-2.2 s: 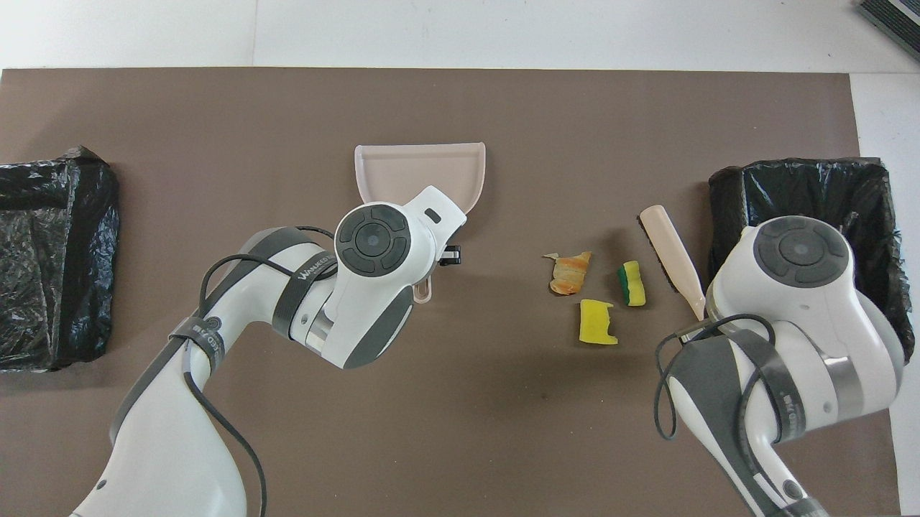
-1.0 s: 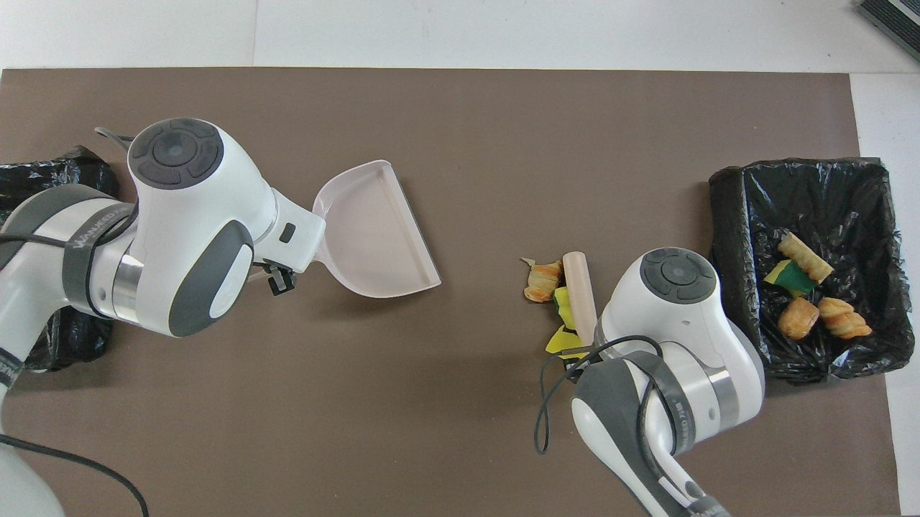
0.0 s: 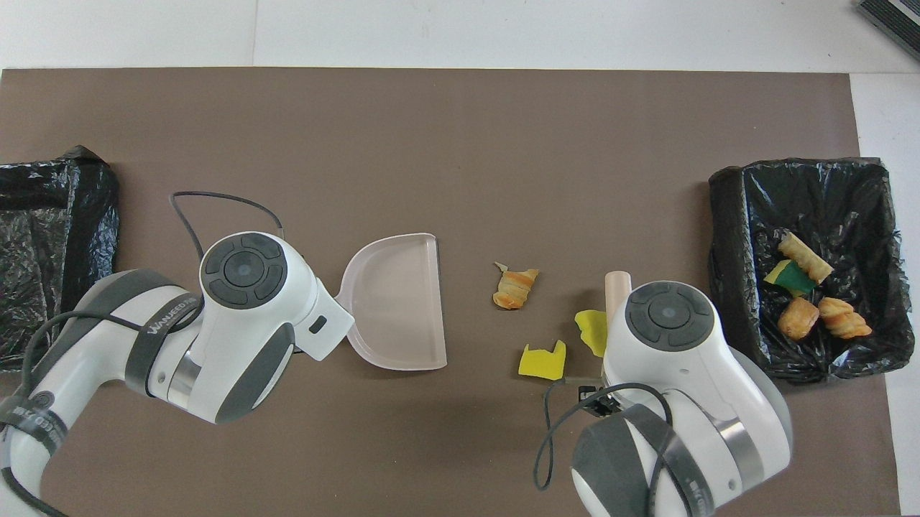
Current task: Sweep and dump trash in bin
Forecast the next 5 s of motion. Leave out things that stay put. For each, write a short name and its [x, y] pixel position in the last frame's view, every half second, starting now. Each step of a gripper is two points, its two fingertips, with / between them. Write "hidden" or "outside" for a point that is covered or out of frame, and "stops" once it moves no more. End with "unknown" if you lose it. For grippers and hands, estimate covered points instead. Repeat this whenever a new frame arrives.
beige dustpan: [385, 303] [390, 305] [394, 308] [397, 309] stops
beige hand brush: [620, 346] [593, 354] [537, 360] [500, 355] [469, 341] [488, 340] [513, 365] [507, 387] [491, 374] [507, 365] [527, 346]
golden pastry piece: [515, 287] [515, 287] [509, 286] [486, 280] [452, 273] [442, 271] stops
notched yellow sponge piece: [542, 362] [533, 367] [507, 378] [484, 382] hidden [467, 348] [467, 348] [455, 335] [432, 313] stops
yellow and green sponge piece: [592, 330] [573, 336] [525, 338] [483, 329] [441, 311] [456, 314] [485, 345] [481, 367] [459, 351] [469, 351] [473, 349]
robot's left gripper: [305, 317]/[304, 299] [314, 324]/[313, 306] [315, 327]/[313, 308] [318, 328]/[317, 310] [328, 326]/[327, 308] stops
robot's right gripper: [632, 415]/[614, 414] [600, 421]/[584, 419] [533, 420]/[518, 417] [456, 406]/[441, 402] [441, 400]/[425, 397] [508, 409]/[490, 409] [544, 465]/[528, 466] [502, 444]/[486, 444] [498, 435]/[482, 434] [521, 436]/[505, 438] [549, 407]/[533, 407]

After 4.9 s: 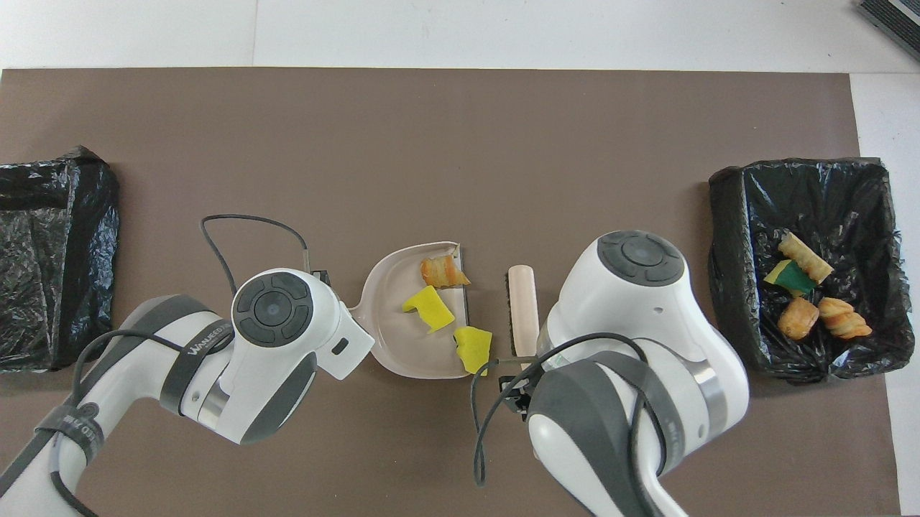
beige dustpan: [402, 312] [402, 312] [401, 309] [400, 309] [398, 308] [356, 281] [288, 238] [210, 224] [108, 245] [14, 264] hidden
beige hand brush: [528, 346] [526, 344] [489, 354] [459, 348] [467, 350] [557, 331] [546, 346] [495, 362] [485, 372] [476, 381] [478, 382]
golden pastry piece: [444, 271] [444, 271] [441, 269] [434, 264] [433, 263] [391, 235] [326, 187] [247, 170] [123, 194] [11, 215] hidden
notched yellow sponge piece: [428, 307] [428, 307] [426, 305] [397, 294] [389, 291] [342, 261] [273, 217] [211, 203] hidden hidden hidden
yellow and green sponge piece: [473, 349] [473, 349] [462, 348] [405, 337] [390, 334] [340, 309] [272, 270] [211, 257] hidden hidden hidden
robot's left gripper: [327, 326]/[327, 308] [327, 326]/[326, 308] [323, 322]/[322, 305] [322, 322]/[322, 305] [318, 320]/[317, 302] [267, 294]/[268, 275] [184, 246]/[184, 225] [79, 245]/[78, 223] outside outside outside
robot's right gripper: [541, 417]/[524, 417] [541, 410]/[525, 412] [486, 418]/[471, 419] [463, 412]/[447, 412] [520, 416]/[503, 417] [591, 401]/[573, 403] [581, 413]/[564, 416] [492, 432]/[475, 432] [480, 437]/[465, 437] [494, 436]/[452, 437] [506, 402]/[450, 403]

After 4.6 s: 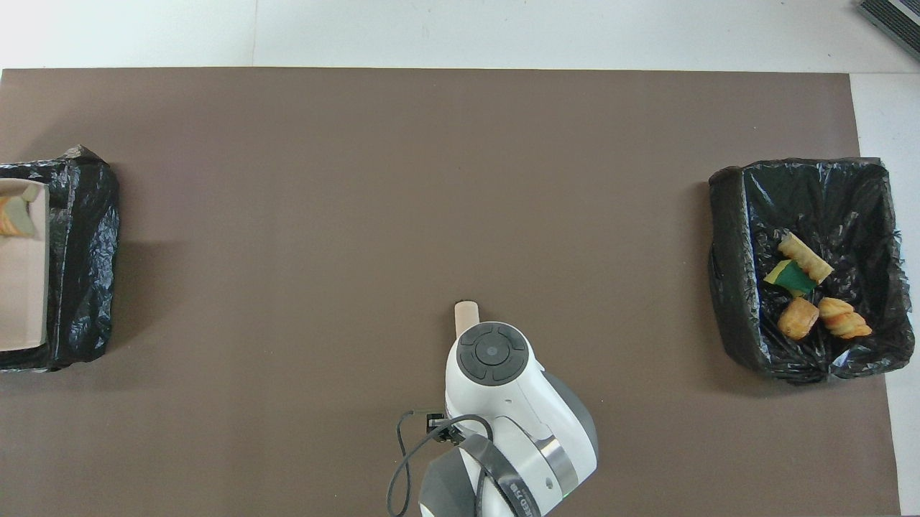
beige dustpan: [14, 264] hidden hidden hidden hidden hidden [26, 237] [139, 217] [219, 187] [296, 176] [366, 172]
golden pastry piece: [11, 215] hidden hidden [7, 206] [23, 197] [23, 197] [23, 197] [23, 197] hidden hidden [23, 197]
robot's left gripper: outside outside outside outside outside outside outside [35, 261]/[27, 241] [140, 253]/[126, 237] [278, 253]/[260, 247] [383, 250]/[364, 251]
robot's right gripper: [498, 432]/[446, 434] [510, 395]/[453, 396] [583, 300]/[522, 298] [715, 238]/[648, 232] [868, 273]/[784, 266] [914, 276]/[827, 272] [908, 279]/[824, 276] stops

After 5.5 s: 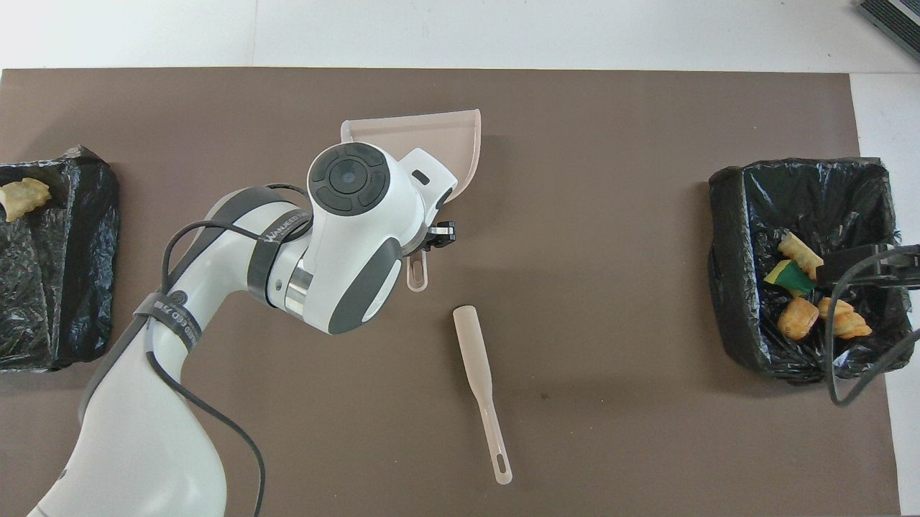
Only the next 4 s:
beige dustpan: [414, 169] [467, 184] [463, 198] stops
robot's left gripper: [455, 246]/[437, 247] [478, 260]/[460, 260] [481, 257]/[448, 261] [418, 213]/[361, 229] [295, 193]/[232, 201] [168, 209]/[97, 209] [128, 223]/[49, 223] [121, 230]/[41, 230] [117, 229]/[37, 228]

